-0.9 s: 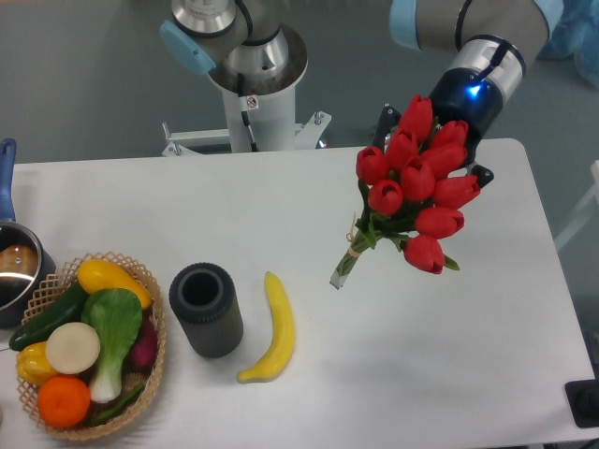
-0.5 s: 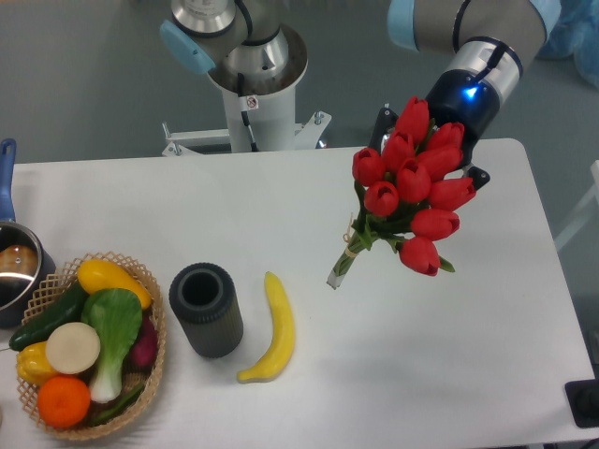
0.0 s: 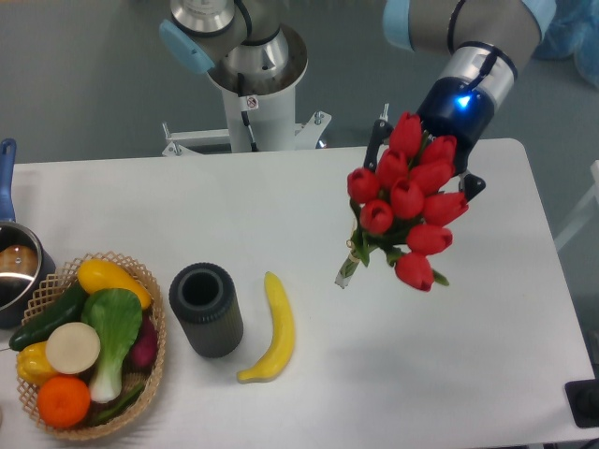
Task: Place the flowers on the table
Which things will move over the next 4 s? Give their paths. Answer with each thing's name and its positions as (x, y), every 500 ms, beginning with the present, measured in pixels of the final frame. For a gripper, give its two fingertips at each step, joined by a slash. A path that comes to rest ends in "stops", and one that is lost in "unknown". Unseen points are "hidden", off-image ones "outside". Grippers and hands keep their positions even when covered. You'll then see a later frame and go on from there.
red tulip bouquet: (405, 200) (414, 224) (434, 254) (429, 268) (415, 280) (402, 285) (384, 293) stops
gripper: (405, 239)/(367, 216) (426, 245)/(386, 231) (461, 253)/(427, 244) (449, 259)/(419, 250) (431, 273)/(404, 263) (418, 281)/(392, 271) (432, 285)/(384, 267) (458, 268)/(406, 253) (492, 257)/(443, 233)

